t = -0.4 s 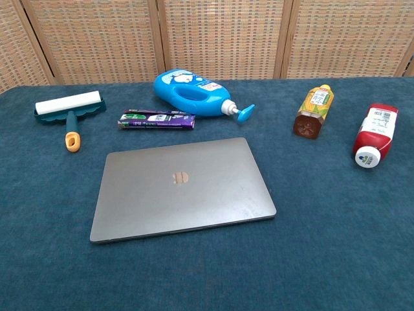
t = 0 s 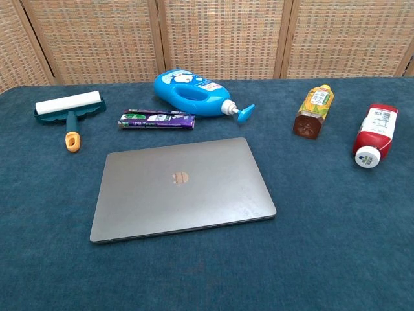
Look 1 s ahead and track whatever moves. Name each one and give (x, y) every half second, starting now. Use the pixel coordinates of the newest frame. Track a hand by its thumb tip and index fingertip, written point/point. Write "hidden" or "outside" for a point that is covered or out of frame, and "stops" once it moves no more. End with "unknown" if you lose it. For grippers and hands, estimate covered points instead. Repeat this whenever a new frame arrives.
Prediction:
left robot hand: outside (5, 124)/(60, 91) (130, 165)/(168, 153)

